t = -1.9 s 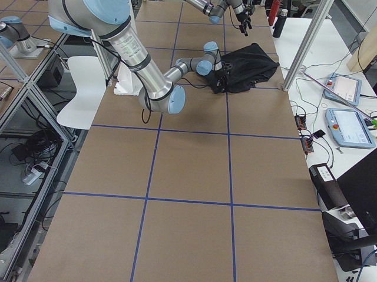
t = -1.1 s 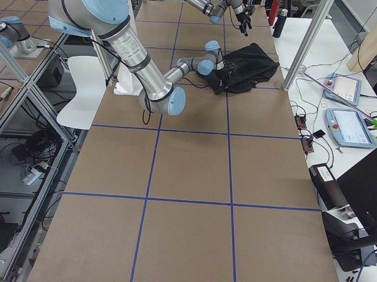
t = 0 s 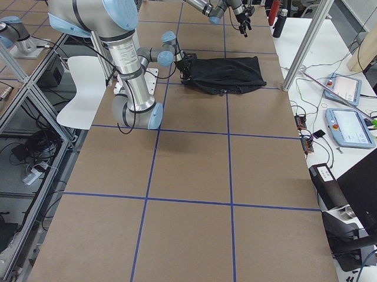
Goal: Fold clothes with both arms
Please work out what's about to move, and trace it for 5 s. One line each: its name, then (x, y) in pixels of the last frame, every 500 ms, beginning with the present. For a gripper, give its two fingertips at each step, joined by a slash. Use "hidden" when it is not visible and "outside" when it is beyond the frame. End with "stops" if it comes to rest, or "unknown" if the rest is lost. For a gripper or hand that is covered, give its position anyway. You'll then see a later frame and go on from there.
robot's right gripper: (191, 82)/(191, 82) (189, 81)/(189, 81) (202, 71)/(201, 77) (217, 64)/(214, 72) (219, 67)/(218, 73) (219, 71)/(218, 75) (218, 72)/(218, 74) (217, 74)/(217, 74) (218, 73)/(218, 73) (221, 86)/(221, 86) (219, 96)/(219, 96)

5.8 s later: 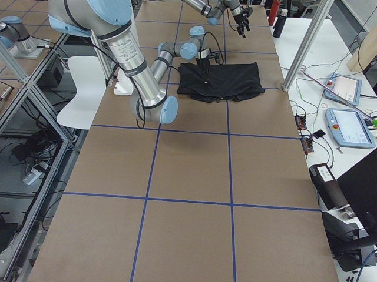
robot's right gripper: (209, 79)/(208, 86) (193, 80)/(191, 87) (188, 85)/(187, 89) (187, 89)/(186, 90) (185, 93)/(185, 93) (183, 97)/(183, 97) (194, 87)/(193, 93) (219, 76)/(218, 84) (240, 76)/(240, 84) (247, 79)/(249, 88) (249, 86)/(250, 92)

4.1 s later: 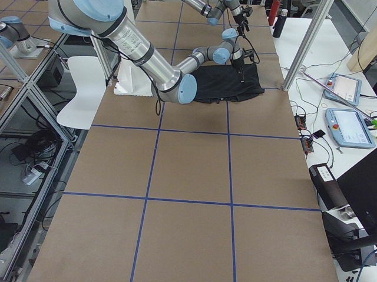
robot's left gripper: (248, 32)/(244, 38) (248, 32)/(244, 38) (247, 32)/(243, 38) (247, 32)/(243, 38) (246, 32)/(242, 38) (246, 32)/(243, 38) (246, 31)/(243, 37) (240, 36)/(238, 39) (216, 44)/(214, 46) (193, 54)/(192, 56) (187, 59)/(187, 61)
robot's right gripper: (242, 76)/(243, 84) (248, 81)/(249, 89) (250, 85)/(251, 91) (251, 86)/(251, 86) (251, 87)/(251, 88) (250, 97)/(250, 98) (251, 93)/(252, 99) (242, 86)/(244, 96) (221, 90)/(222, 101) (206, 90)/(207, 102) (205, 89)/(206, 101)

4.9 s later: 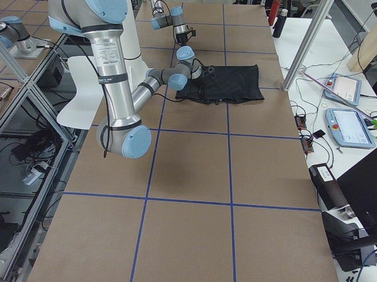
robot's left gripper: (187, 59)/(187, 61) (185, 63)/(185, 66) (181, 66)/(181, 68) stops
robot's right gripper: (205, 89)/(206, 101) (205, 89)/(206, 101) (205, 89)/(206, 100) (205, 89)/(205, 100) (201, 87)/(200, 98) (195, 84)/(191, 94) (195, 87)/(192, 97) (196, 91)/(193, 100) (196, 94)/(193, 102) (196, 95)/(194, 100) (195, 97)/(195, 98)

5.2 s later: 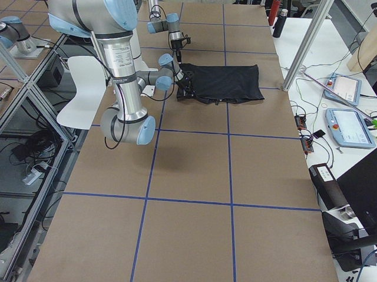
black garment: (220, 83) (216, 84) (213, 84) (215, 84) (218, 83) (222, 83) (225, 84) (227, 85) (229, 86) stops
robot's left gripper: (181, 67)/(181, 67) (181, 67)/(181, 67) (179, 61)/(179, 61) (177, 57)/(177, 57) (187, 53)/(187, 53) (205, 46)/(205, 46) (223, 47)/(223, 48) (232, 54)/(232, 54) (241, 63)/(241, 64) (243, 66)/(243, 66) (244, 58)/(244, 61)
robot's right gripper: (195, 96)/(195, 97) (195, 96)/(195, 96) (188, 91)/(188, 92) (185, 86)/(185, 86) (194, 83)/(193, 84) (202, 84)/(202, 84) (213, 84)/(213, 84) (223, 87)/(223, 87) (227, 91)/(226, 91) (231, 94)/(230, 94) (238, 83)/(236, 92)

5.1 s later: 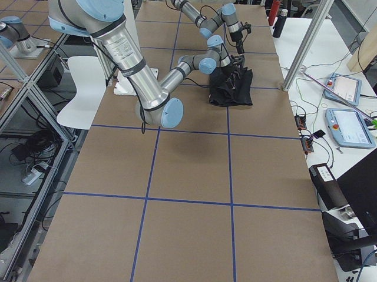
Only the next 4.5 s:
robot's left gripper: (243, 55)/(243, 59) (238, 45)/(235, 50) (237, 45)/(235, 50) (237, 45)/(235, 50) (237, 45)/(235, 50) (236, 45)/(234, 50) (236, 45)/(234, 50) (236, 45)/(234, 50) (236, 45)/(234, 50) (232, 39)/(229, 45)
robot's right gripper: (238, 81)/(235, 91) (228, 76)/(227, 84) (220, 82)/(227, 85) (219, 88)/(226, 88) (226, 88)/(228, 88) (238, 89)/(238, 89) (247, 91)/(248, 91) (249, 92)/(257, 93) (252, 86)/(261, 89) (247, 87)/(257, 93)

